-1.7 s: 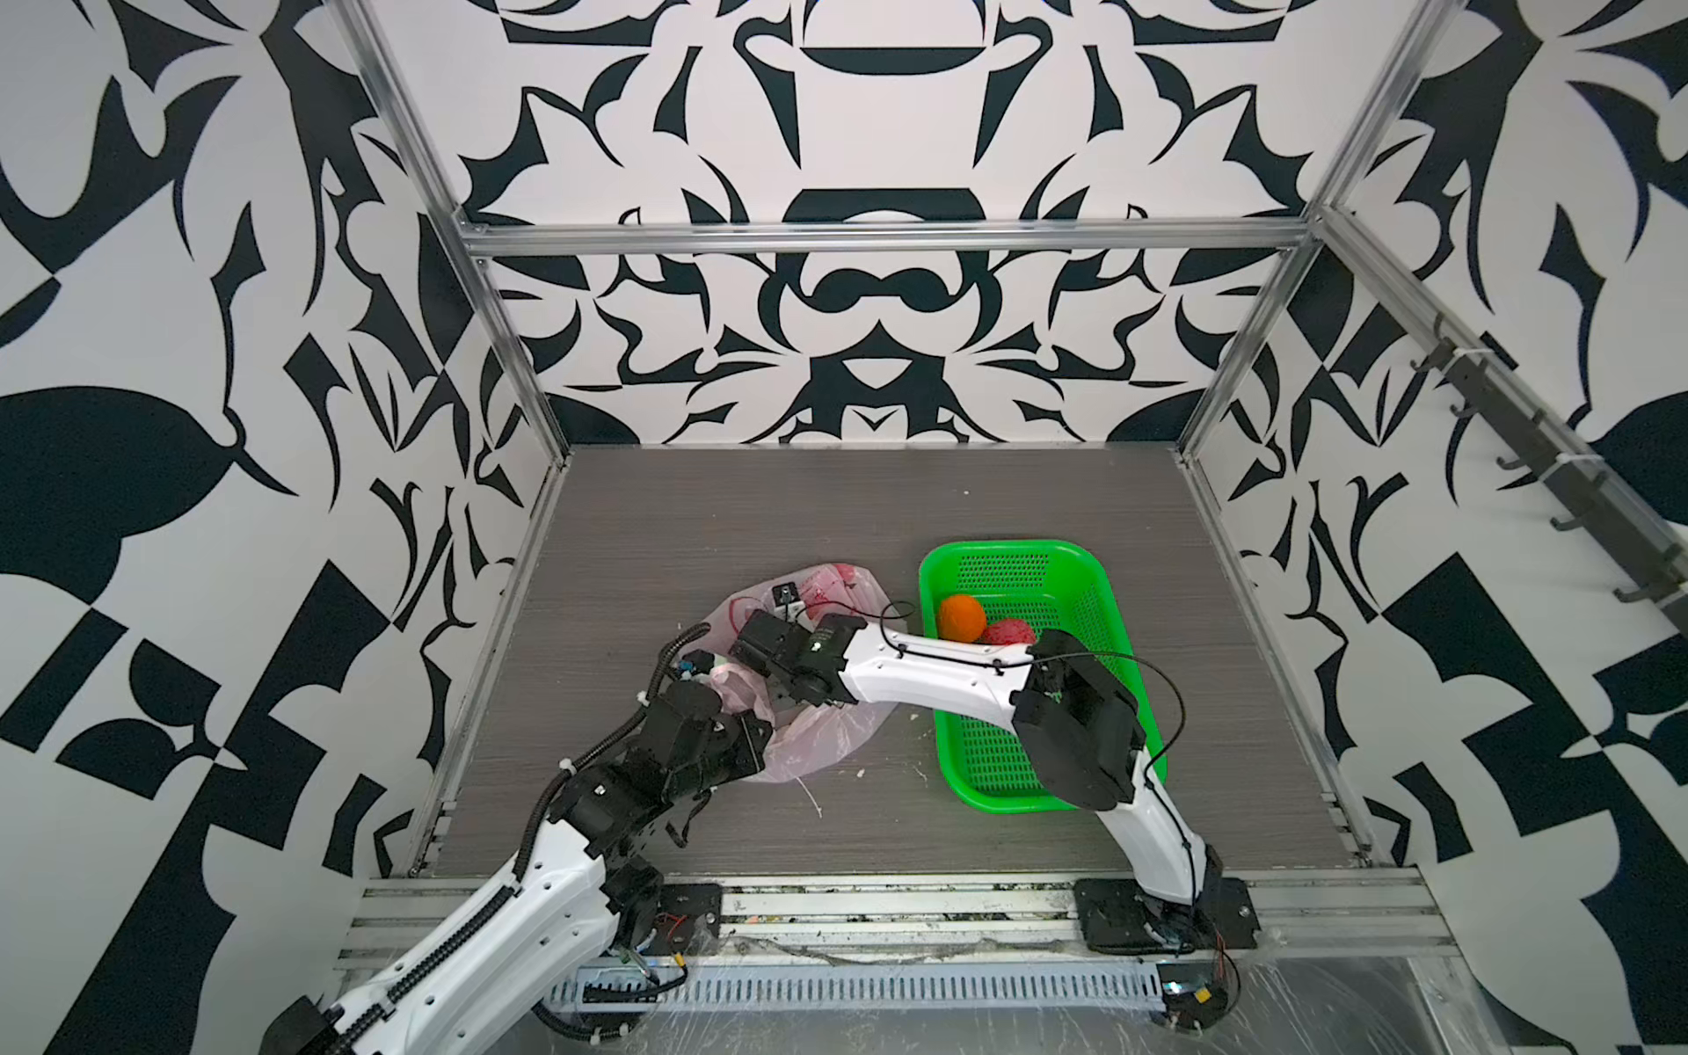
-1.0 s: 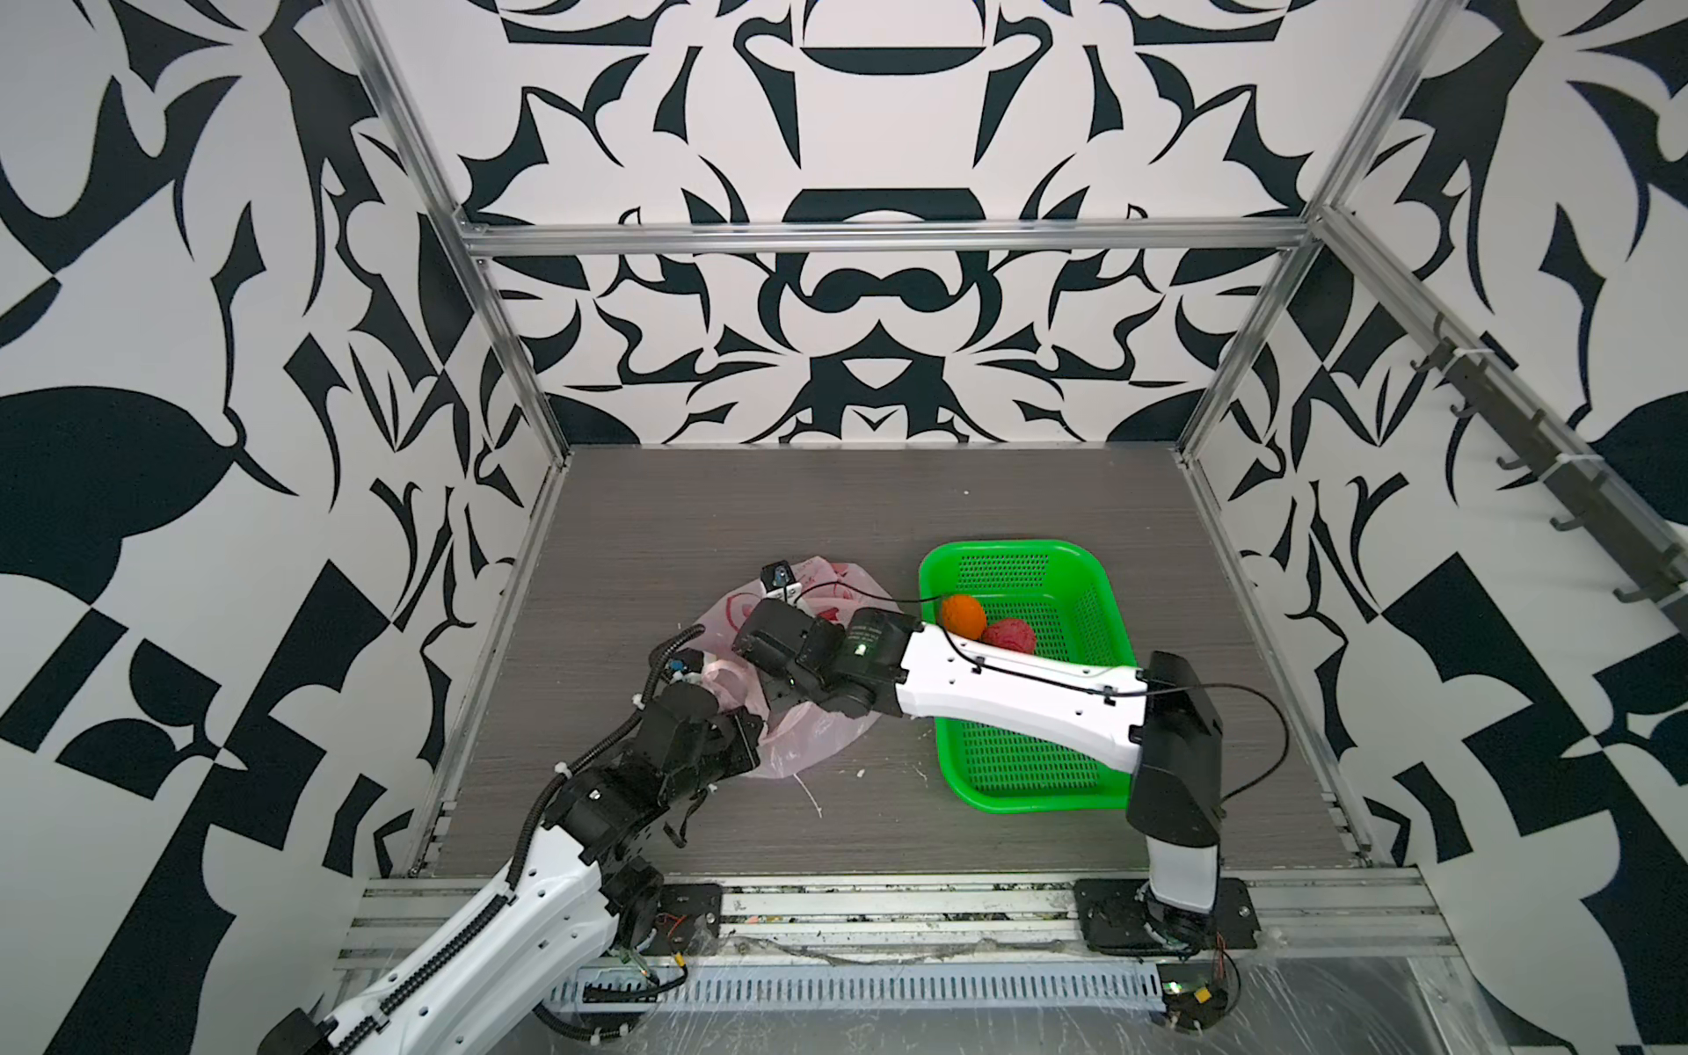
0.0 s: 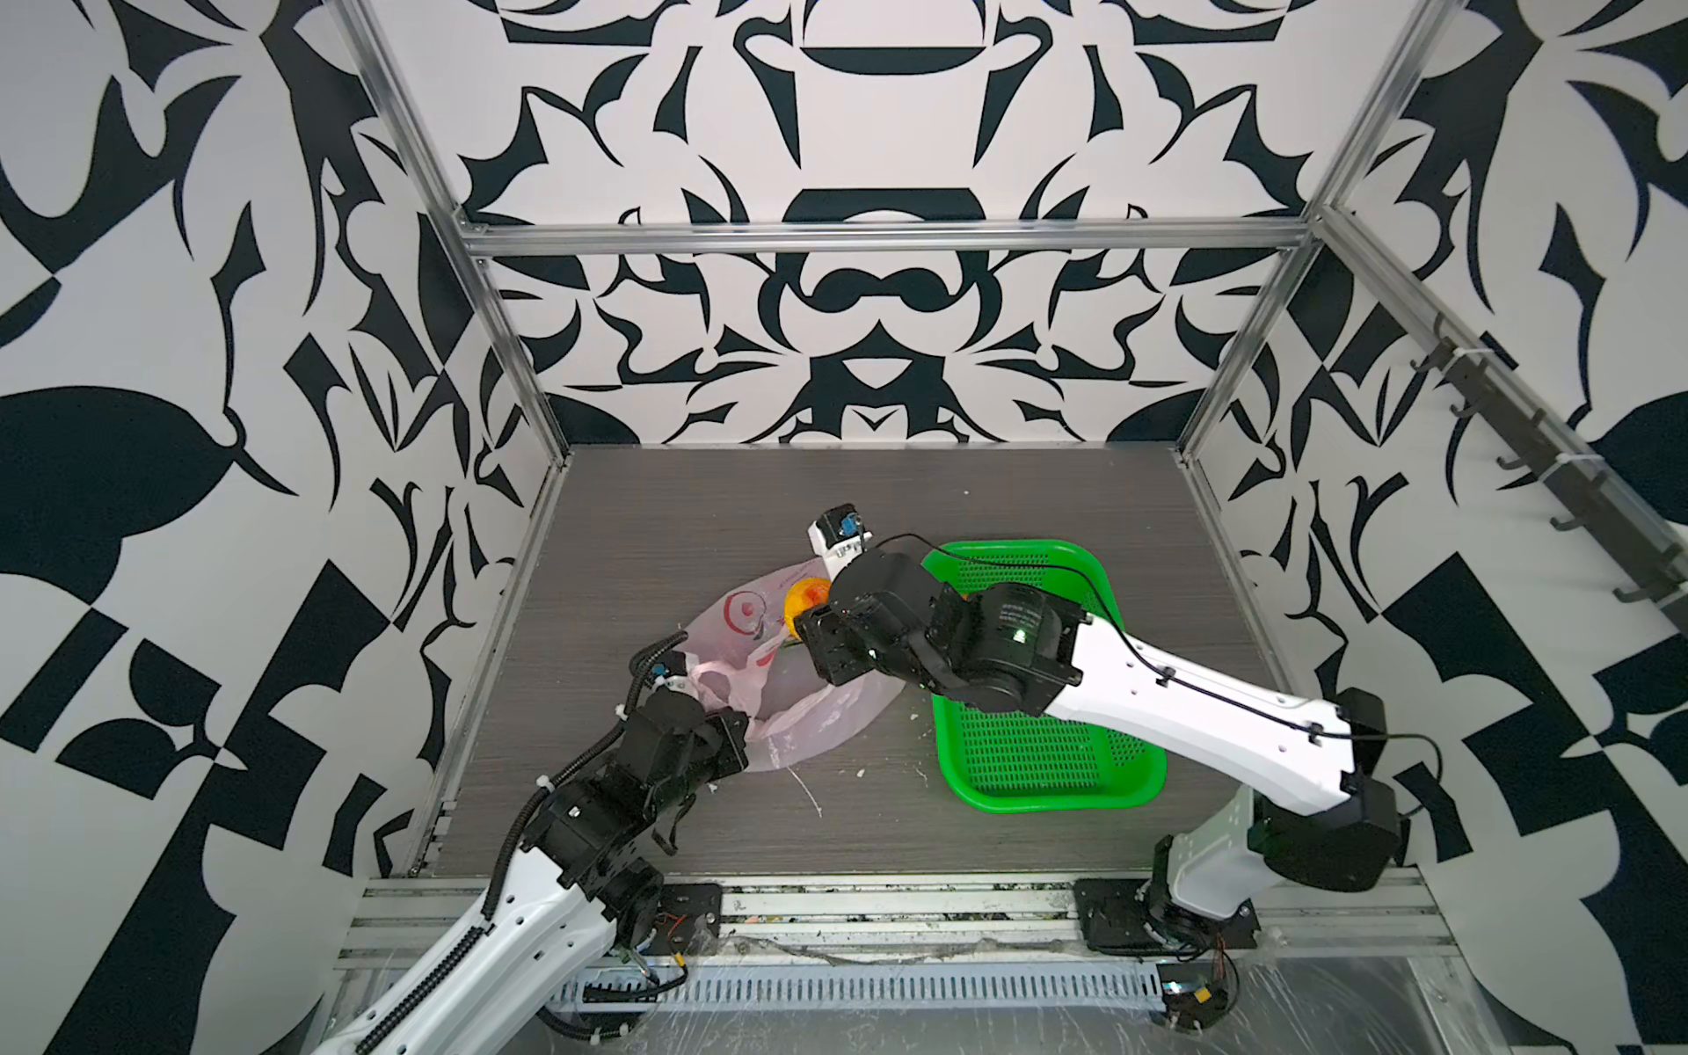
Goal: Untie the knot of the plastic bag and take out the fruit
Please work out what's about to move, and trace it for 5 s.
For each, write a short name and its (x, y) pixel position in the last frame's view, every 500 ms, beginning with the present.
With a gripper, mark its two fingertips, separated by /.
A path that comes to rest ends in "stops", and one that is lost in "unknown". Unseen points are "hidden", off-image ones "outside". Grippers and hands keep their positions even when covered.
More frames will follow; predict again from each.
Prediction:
yellow apple: (810, 609) (915, 554) (979, 564) (1033, 589) (1042, 607) hidden hidden hidden hidden hidden hidden
right gripper: (797, 630)/(828, 593) (900, 573)/(938, 545) (962, 580)/(1002, 558) (1015, 603)/(1054, 586) (1021, 615)/(1063, 599) (1027, 615)/(1069, 602) (1029, 618)/(1071, 605) (1029, 621)/(1071, 608) stops

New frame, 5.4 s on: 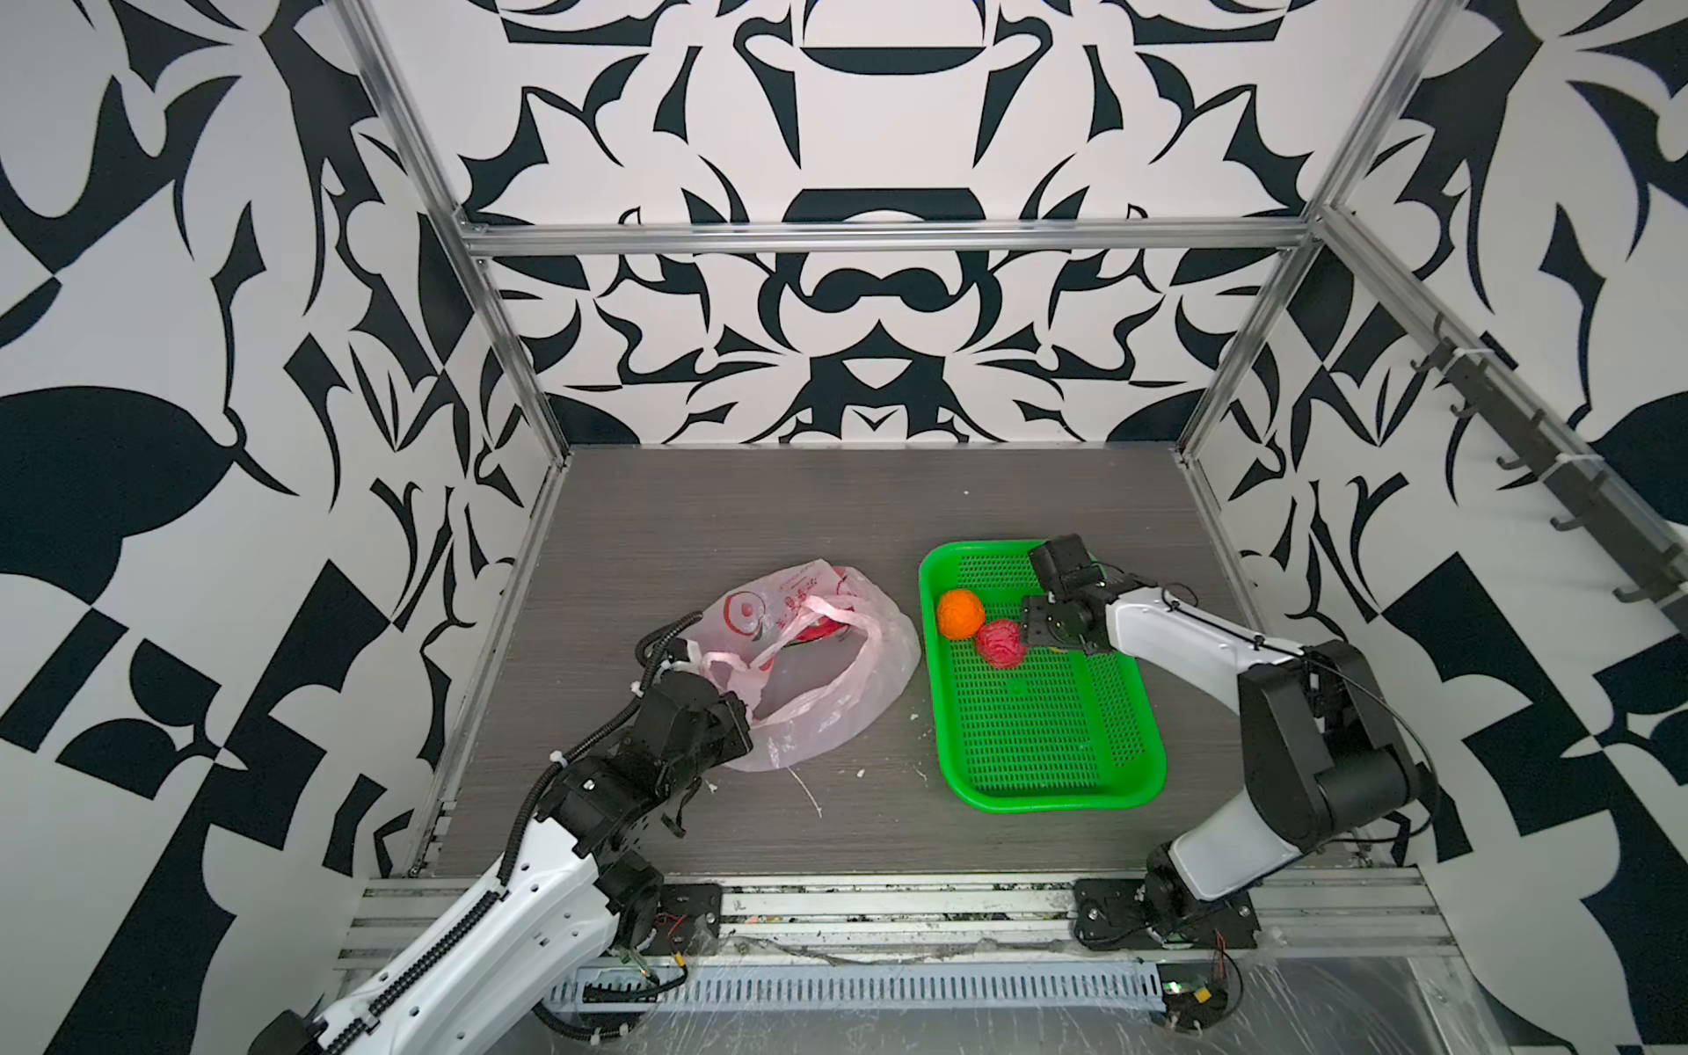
right gripper: (1023, 630)/(1087, 617) (1029, 626)/(1092, 613) (1044, 620)/(1105, 607) (1033, 619)/(1092, 603) (934, 604)/(984, 572) (795, 646)/(823, 602) (739, 698)/(733, 650) (751, 704)/(745, 654) (748, 703)/(751, 656) stops

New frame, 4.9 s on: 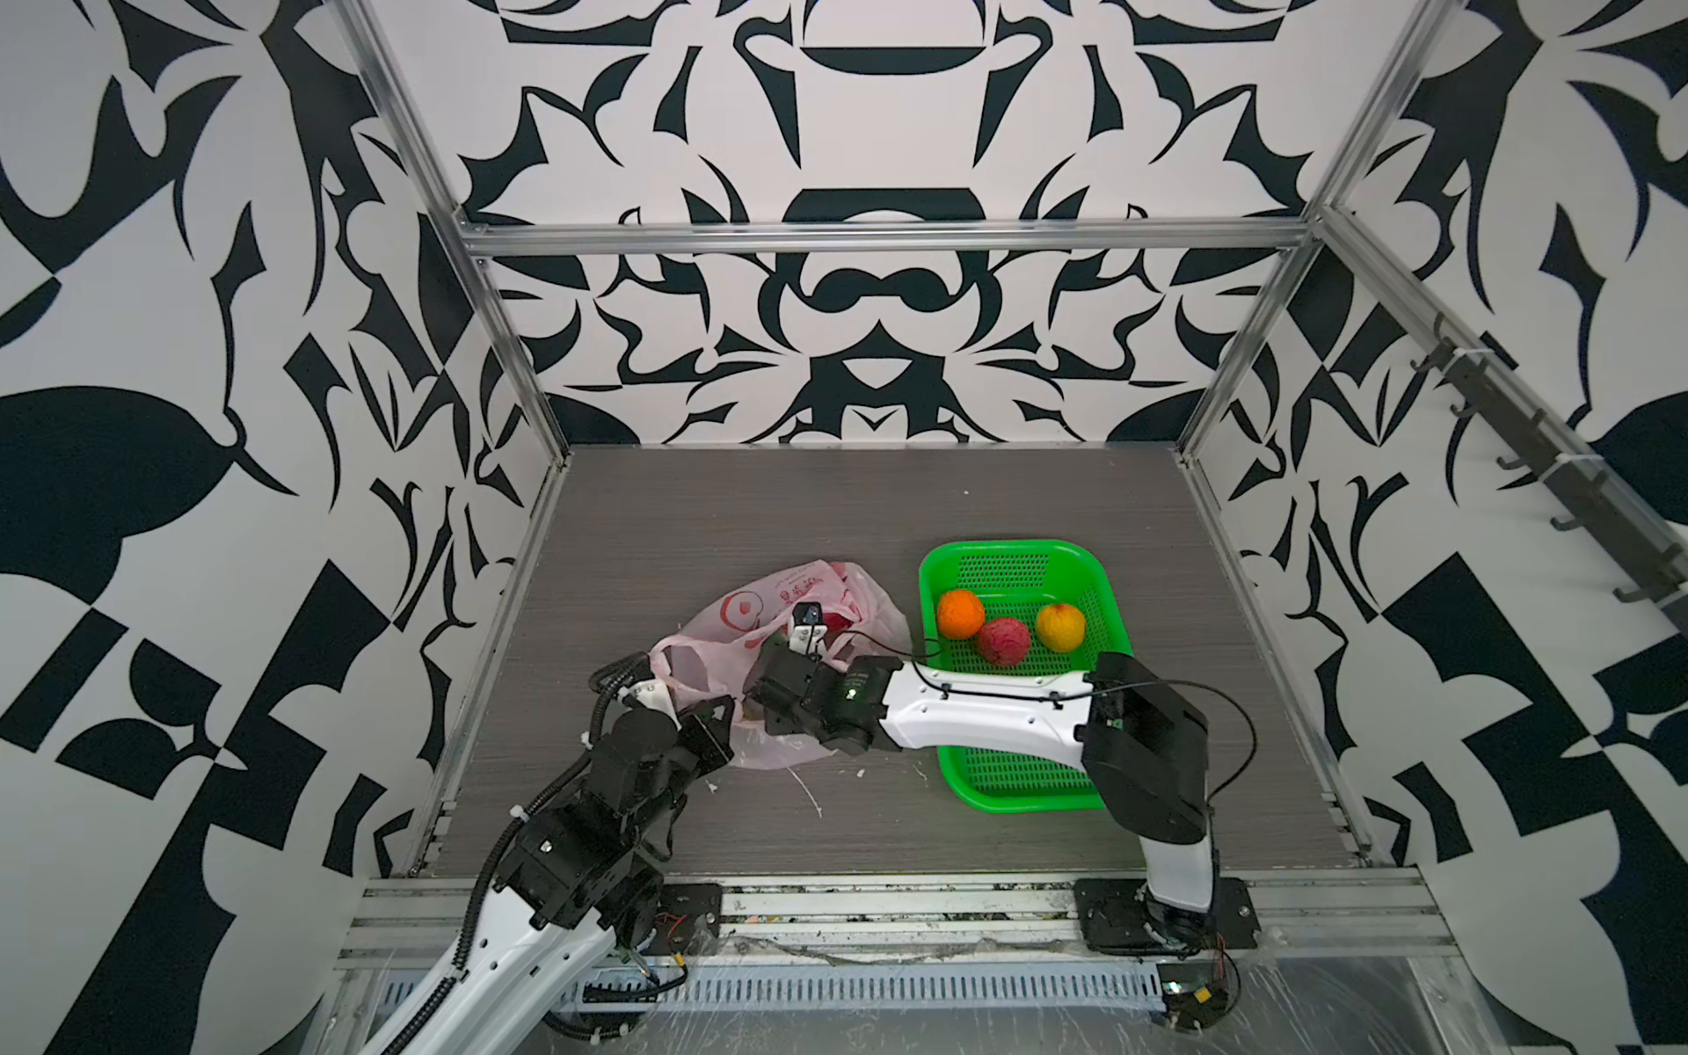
dark pink dragon fruit: hidden hidden hidden (731, 657) hidden hidden hidden (741, 662) (747, 657) (757, 649) (753, 629)
left gripper: (707, 696)/(712, 702) (702, 698)/(708, 703) (698, 700)/(703, 705) (694, 702)/(699, 707) (696, 698)/(702, 703) (699, 694)/(704, 699) (696, 690)/(701, 696) (692, 687)/(698, 692) (696, 674)/(701, 679) (704, 653)/(710, 658) (710, 644)/(716, 650)
right gripper: (744, 702)/(762, 659) (735, 693)/(751, 651) (726, 684)/(739, 642) (717, 675)/(728, 633) (713, 673)/(725, 630) (709, 670)/(723, 628) (722, 678)/(735, 633) (734, 685)/(747, 639) (746, 685)/(762, 639) (758, 679)/(781, 637) (757, 660)/(783, 621)

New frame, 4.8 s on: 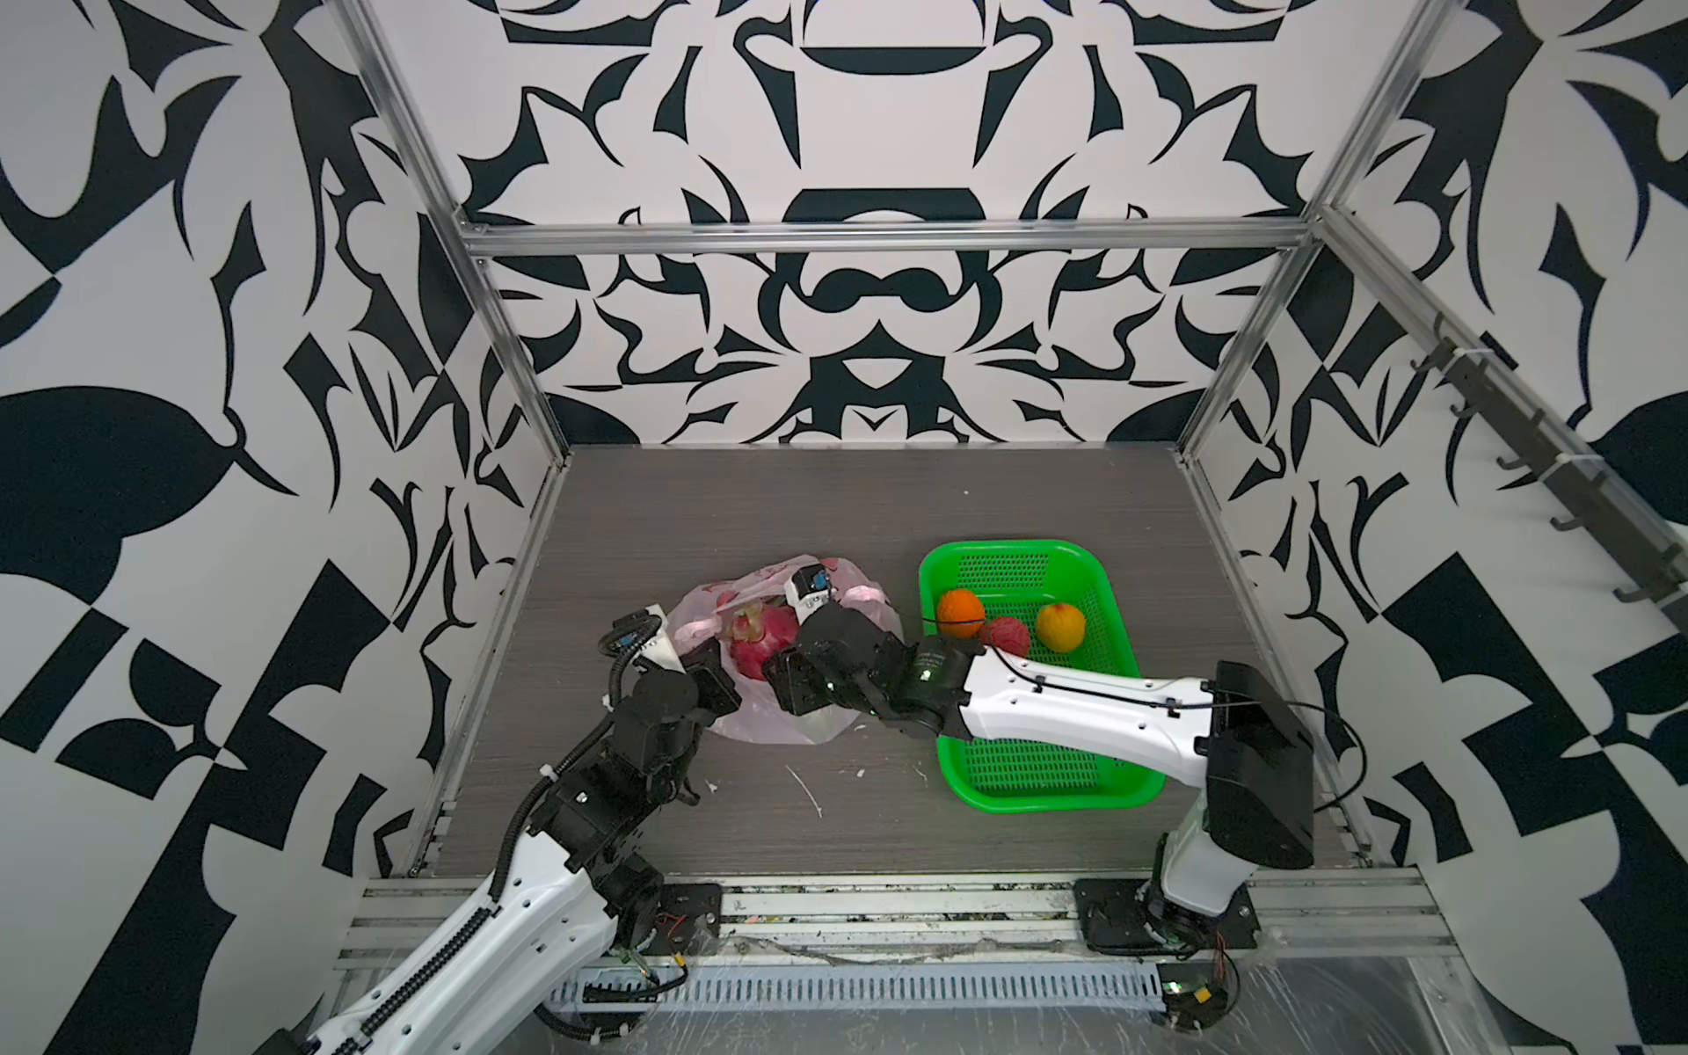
dark pink dragon fruit: (762, 644) (740, 606) (718, 547) (709, 519) (693, 523) (678, 527) (662, 493) (711, 471) (832, 495) (987, 547) (1011, 612)
right gripper: (765, 675)/(791, 636) (745, 638)/(772, 598) (721, 581)/(752, 545) (711, 553)/(743, 519) (696, 557)/(729, 523) (681, 561)/(715, 527) (667, 527)/(704, 496) (710, 506)/(752, 478) (827, 531)/(870, 506) (974, 580)/(1021, 560) (998, 639)/(1041, 620)

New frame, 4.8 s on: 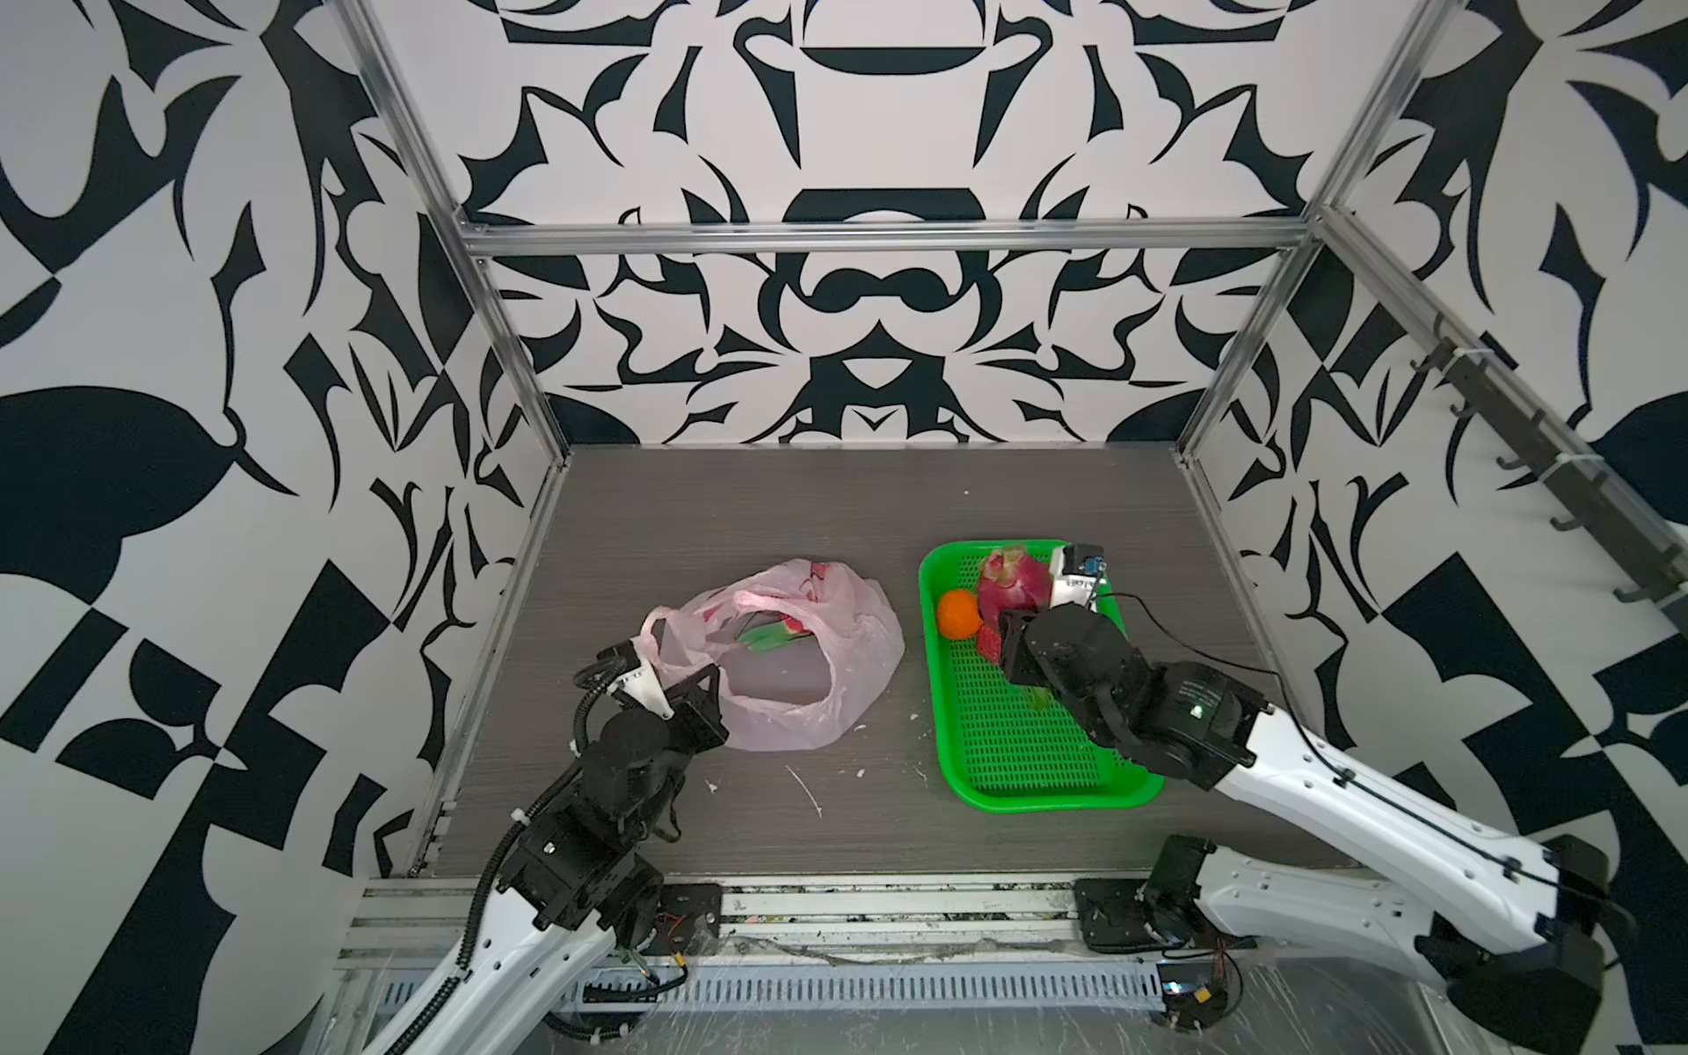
dark pink dragon fruit: (1016, 599) (1005, 633) (994, 666) (986, 691) (985, 691) (991, 700) hidden hidden (1021, 694) stops
left gripper: (707, 665)/(712, 670) (706, 665)/(711, 670) (705, 665)/(710, 670) (704, 665)/(709, 670) (704, 668)/(709, 673) (704, 670)/(709, 675) (702, 675)/(707, 680) (702, 675)/(707, 680) (710, 686)/(716, 691) (716, 704)/(722, 709) (719, 712)/(725, 717)
right gripper: (1005, 628)/(1047, 609) (988, 656)/(1033, 635) (972, 684)/(1018, 661) (960, 704)/(1008, 680) (954, 704)/(1007, 674) (950, 702)/(1005, 668) (949, 692)/(1000, 658) (887, 693)/(925, 655) (792, 724)/(812, 680) (728, 726)/(746, 683) (712, 690)/(739, 651)

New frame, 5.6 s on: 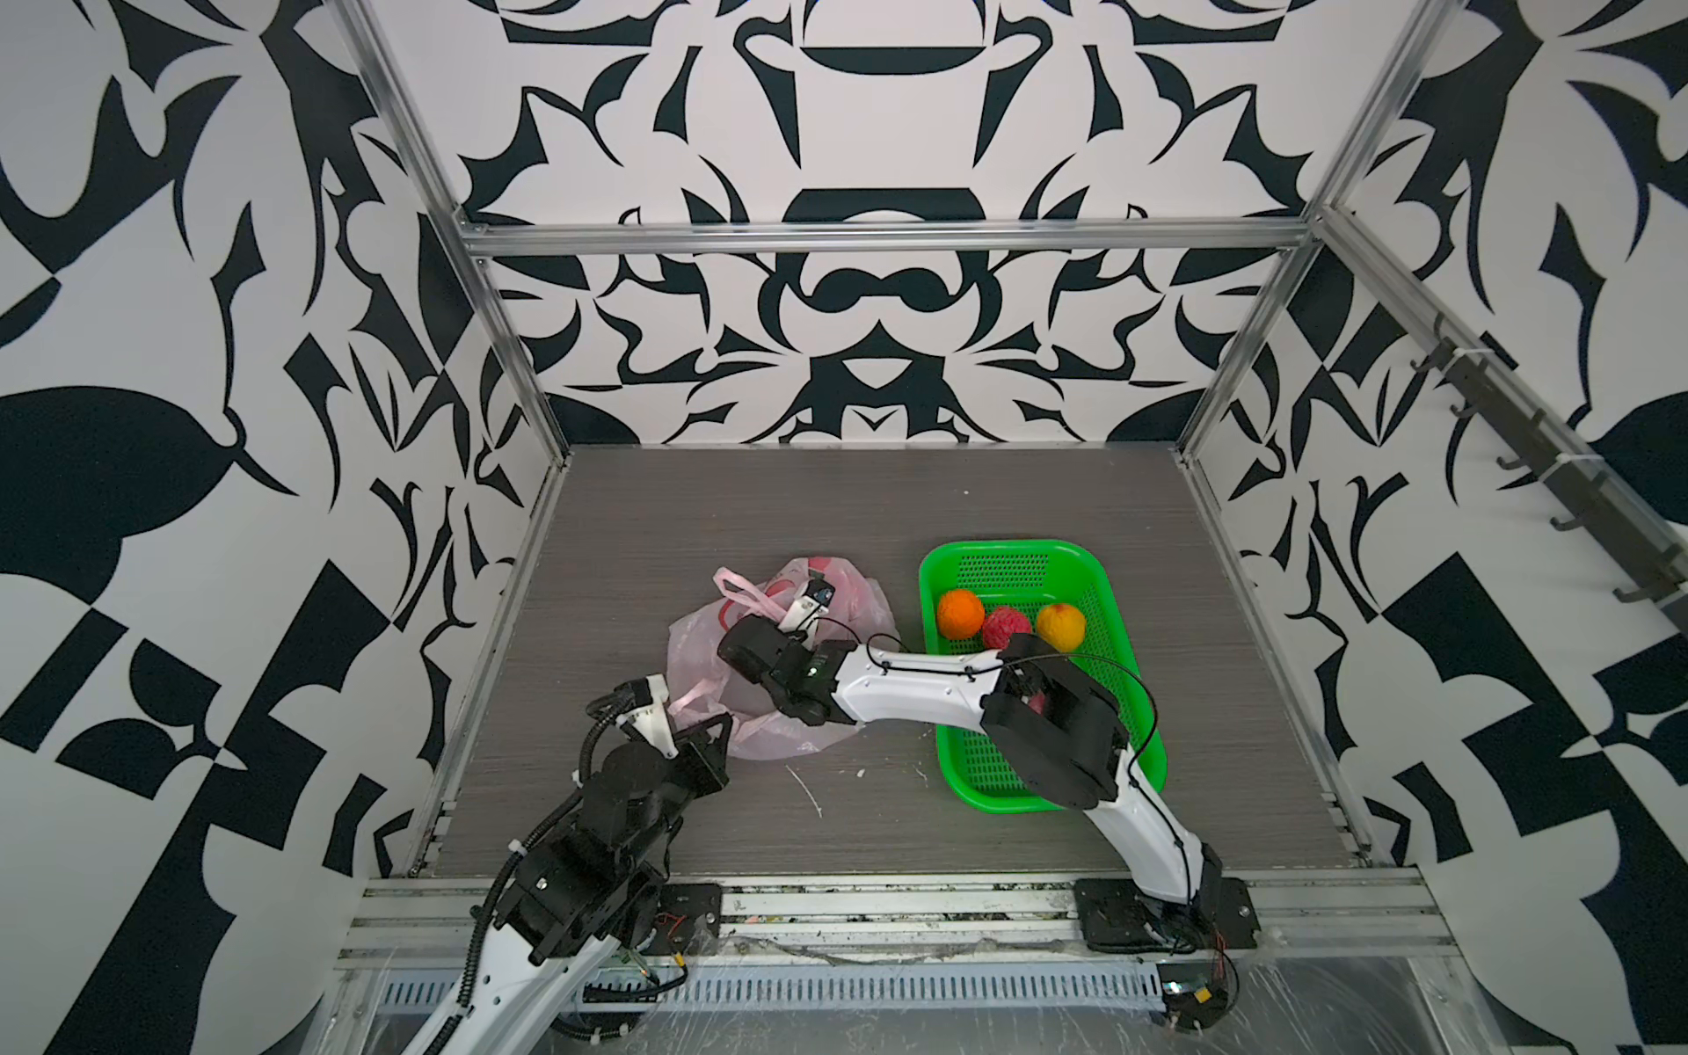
pink plastic bag: (778, 657) (781, 654) (783, 651) (781, 646) (773, 638) (775, 629) (784, 611) (792, 622) (789, 633) (783, 644) (781, 649)
left gripper: (723, 712)/(728, 717) (728, 715)/(733, 720) (731, 715)/(736, 720) (731, 715)/(736, 720) (733, 702)/(738, 707) (738, 691)/(743, 696) (741, 690)/(746, 696) (741, 694)/(747, 699) stops
right gripper: (720, 651)/(757, 620) (720, 644)/(760, 612) (731, 633)/(773, 604) (741, 633)/(781, 604) (754, 625)/(791, 596) (754, 632)/(793, 600) (771, 646)/(807, 606) (781, 658)/(813, 616) (783, 662)/(815, 620) (776, 658)/(807, 618) (765, 646)/(799, 607)

